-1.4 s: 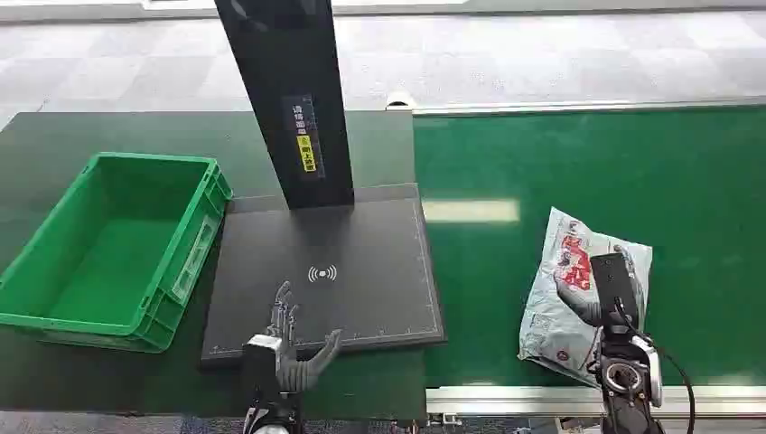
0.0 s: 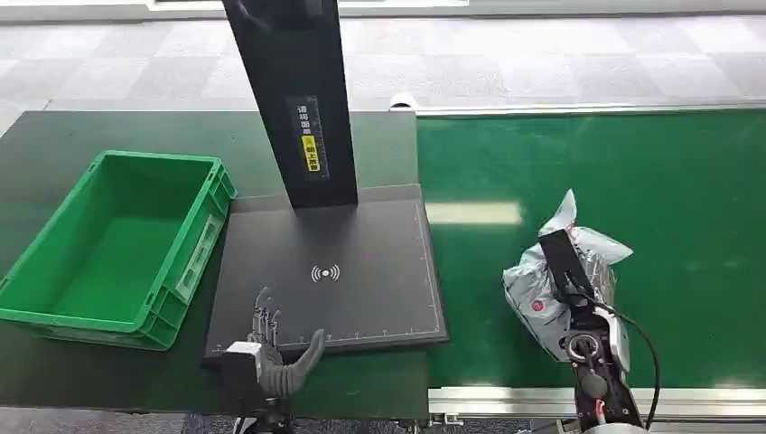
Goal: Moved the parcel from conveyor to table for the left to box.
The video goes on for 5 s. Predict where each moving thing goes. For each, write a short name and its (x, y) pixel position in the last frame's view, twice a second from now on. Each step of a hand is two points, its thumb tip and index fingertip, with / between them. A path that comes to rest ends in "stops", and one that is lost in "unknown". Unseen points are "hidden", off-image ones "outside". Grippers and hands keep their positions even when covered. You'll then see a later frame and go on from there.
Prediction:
grey plastic mailer parcel: (561, 283) (481, 288) (415, 290) (406, 285) stops
left robot hand: (320, 332)/(266, 288) (293, 319)/(229, 283) (271, 307)/(200, 279) (270, 304)/(200, 278) (276, 302)/(209, 275) (285, 299)/(219, 271) (298, 304)/(224, 258) (334, 315)/(262, 238) (395, 318)/(355, 231) (412, 323)/(400, 249) (412, 326)/(413, 278)
right robot hand: (551, 273)/(574, 242) (466, 278)/(489, 251) (397, 281)/(420, 256) (389, 277)/(412, 250) (374, 282)/(401, 233) (356, 289)/(390, 215) (440, 292)/(506, 227) (553, 303)/(659, 264) (585, 317)/(701, 283) (575, 306)/(687, 267) (567, 297)/(672, 254)

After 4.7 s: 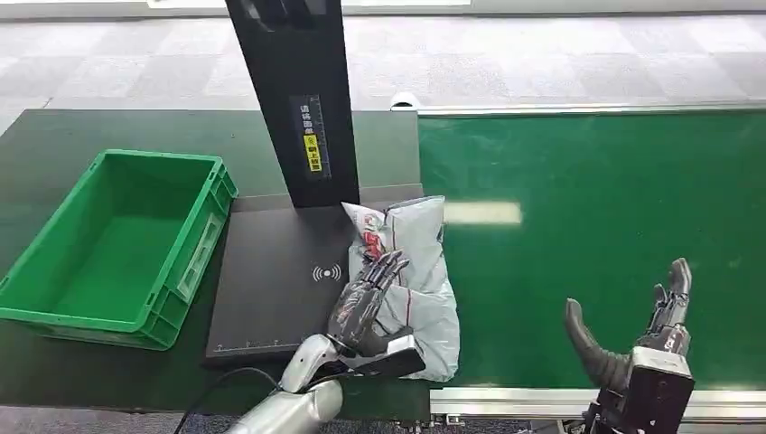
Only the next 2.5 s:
grey plastic mailer parcel: (403, 289) (403, 289) (358, 258) (247, 187) (169, 161) (153, 176)
left robot hand: (409, 330)/(405, 259) (414, 324)/(419, 290) (355, 267)/(339, 253) (228, 178)/(191, 176) (154, 145)/(115, 136) (165, 156)/(122, 144)
right robot hand: (571, 301)/(681, 260) (564, 294)/(667, 251) (564, 293)/(665, 252) (568, 299)/(669, 263) (567, 304)/(667, 270) (564, 302)/(662, 267)

